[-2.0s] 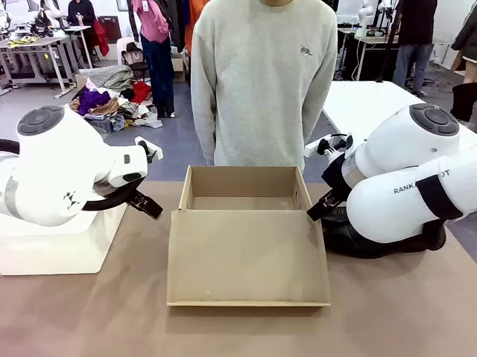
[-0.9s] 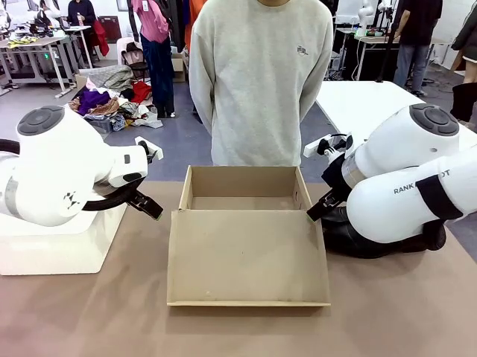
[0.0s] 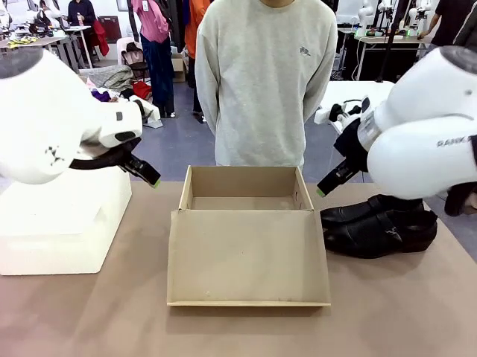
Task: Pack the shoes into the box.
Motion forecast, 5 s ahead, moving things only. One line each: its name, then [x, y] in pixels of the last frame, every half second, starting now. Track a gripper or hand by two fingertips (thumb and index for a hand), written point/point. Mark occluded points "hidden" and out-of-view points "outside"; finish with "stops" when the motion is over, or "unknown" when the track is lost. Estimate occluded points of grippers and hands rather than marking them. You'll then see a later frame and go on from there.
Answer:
white tissue paper sheet: [57, 205] [57, 205] [57, 205] [57, 205] [57, 205] [57, 205] [57, 205] [127, 167] [197, 130] [231, 147] [225, 178]
hand on the left: outside outside outside outside outside [177, 133]/[173, 141] [80, 201]/[63, 191] [132, 154]/[119, 151] [183, 108]/[175, 111] [208, 124]/[211, 130] [206, 147]/[200, 152]
hand on the right: outside outside outside outside outside outside outside outside [259, 97]/[262, 109] [281, 135]/[292, 141] [280, 121]/[271, 125]
robot's left gripper: [157, 186]/[130, 171] [150, 167]/[122, 152] [152, 159]/[129, 139] [148, 148]/[135, 127] [142, 141]/[132, 120] stops
robot's right gripper: [346, 176]/[321, 192] [352, 156]/[327, 174] [348, 148]/[327, 166] [340, 132]/[327, 155] [337, 128]/[328, 151] [335, 129]/[326, 151] [336, 129]/[328, 152] [336, 129]/[328, 152] [336, 129]/[328, 152] [336, 129]/[328, 152] [343, 124]/[337, 148]

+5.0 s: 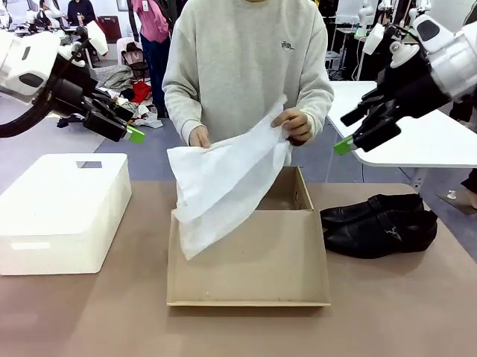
white tissue paper sheet: [225, 178] [233, 176] [242, 184] [247, 206] [248, 216] [250, 231] [252, 236] stops
hand on the left: [206, 147]/[200, 152] [223, 86]/[238, 73] [230, 92]/[240, 96] [227, 106]/[228, 119] [194, 215]/[173, 225] [189, 253]/[181, 252] [186, 261]/[180, 259] [224, 190]/[218, 198] [233, 176]/[232, 185] [217, 159]/[218, 167] [224, 159]/[222, 166]
hand on the right: [280, 121]/[271, 125] [262, 100]/[255, 103] [263, 151]/[264, 168] [254, 187]/[264, 200] [252, 155]/[258, 171] [258, 165]/[261, 177] [221, 197]/[223, 209] [231, 205]/[239, 210] [262, 177]/[267, 187] [277, 157]/[272, 164] [282, 164]/[288, 168]
robot's right gripper: [343, 124]/[337, 148] [372, 114]/[375, 140] [394, 120]/[400, 146] [398, 131]/[406, 155] [398, 132]/[405, 156] [396, 134]/[404, 158] [395, 153]/[406, 176] [397, 167]/[409, 188] [397, 166]/[408, 187] [396, 168]/[407, 189] [393, 172]/[404, 192]

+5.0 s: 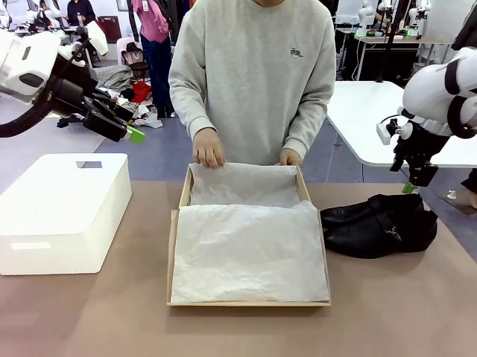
black leather shoe: [375, 212] [375, 212] [375, 212] [375, 212] [375, 212] [375, 212] [375, 210] [381, 199] [386, 168] [373, 157] [355, 151]
hand on the left: [224, 159]/[222, 166] [215, 171]/[214, 180] [217, 163]/[216, 172] [224, 119]/[220, 126] [220, 140]/[216, 146] [203, 159]/[199, 164] outside outside outside outside outside
hand on the right: [282, 164]/[288, 168] [291, 159]/[308, 164] [268, 168]/[270, 176] [276, 141]/[288, 144] [305, 176]/[313, 179] [303, 177]/[308, 181] outside outside outside outside outside
robot's right gripper: [393, 172]/[404, 192] [391, 175]/[400, 195] [387, 181]/[397, 200] [383, 186]/[393, 205] [382, 192]/[392, 210] [382, 198]/[387, 208] [384, 204]/[384, 205] [389, 193]/[390, 193] [398, 161]/[398, 161] [368, 137]/[368, 138] [346, 135]/[347, 136]

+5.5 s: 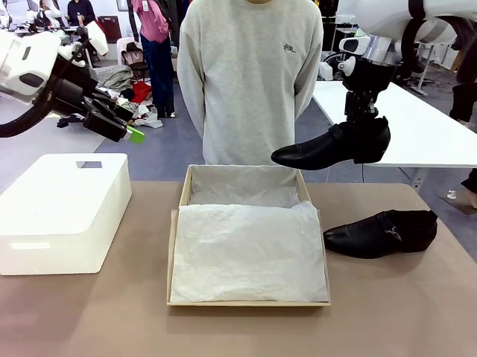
black leather shoe: [336, 145] [316, 146] [282, 149] [264, 165] [257, 175] [251, 183] [248, 189] [246, 197] [249, 204] stops
robot's right gripper: [347, 137]/[347, 138] [335, 138]/[336, 139] [298, 139]/[298, 140] [279, 158]/[279, 159] [273, 167]/[273, 167] [267, 174]/[267, 175] [265, 180]/[265, 181] [262, 188]/[262, 189] [261, 178]/[261, 186] [263, 155]/[264, 169] [278, 147]/[281, 164]

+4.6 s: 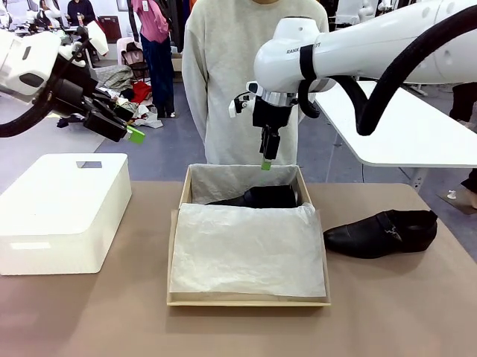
white tissue paper sheet: [247, 233] [247, 233] [247, 233] [247, 233] [247, 233] [247, 233] [247, 233] [247, 232] [247, 232] [247, 231] [247, 213]
black leather shoe: [249, 204] [249, 204] [249, 204] [249, 204] [249, 204] [247, 186] [247, 187] [247, 192] stops
hand on the left: outside outside outside outside [226, 150]/[222, 155] [231, 176]/[233, 186] [232, 180]/[237, 190] [234, 184]/[238, 196] [226, 181]/[226, 194] [203, 166]/[194, 181] [208, 130]/[201, 143]
hand on the right: outside outside outside [265, 148]/[268, 157] [262, 196]/[262, 205] [257, 163]/[254, 170] [263, 177]/[259, 188] [264, 189]/[260, 201] [268, 184]/[268, 195] [279, 164]/[288, 174] [291, 139]/[291, 150]
robot's right gripper: [265, 154]/[265, 169] [286, 145]/[291, 162] [342, 149]/[351, 170] [366, 159]/[376, 181] [366, 159]/[376, 181] [367, 160]/[377, 182] [390, 171]/[400, 193] [400, 180]/[411, 202] [402, 190]/[414, 213] [399, 198]/[409, 220] [398, 200]/[409, 222]

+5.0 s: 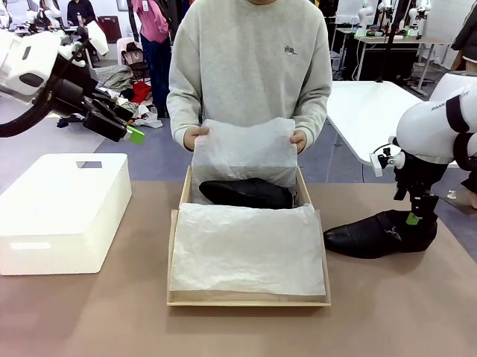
white tissue paper sheet: [247, 213] [247, 232] stops
black leather shoe with silver buckle: [383, 234] [383, 234] [383, 234] [383, 233] [383, 232] [386, 222] [389, 200] [388, 188] [387, 188] [376, 176] [344, 155]
hand on the left: [208, 130]/[201, 143] [207, 173]/[223, 180] [241, 184]/[233, 200] [231, 163]/[225, 180] [230, 151]/[225, 165] [239, 152]/[233, 161] outside outside outside outside outside
hand on the right: [291, 139]/[291, 150] [292, 169]/[269, 176] [253, 190]/[256, 208] [268, 164]/[274, 181] [291, 161]/[296, 172] [310, 178]/[315, 182] outside outside outside outside outside
robot's right gripper: [398, 200]/[409, 222] [396, 202]/[407, 223] [394, 207]/[402, 226] [393, 216]/[397, 226] [395, 222]/[395, 223] [397, 216]/[398, 217] [405, 192]/[405, 193] [405, 184]/[405, 184] [405, 186]/[405, 186] [397, 174]/[396, 175] [366, 160]/[364, 160]

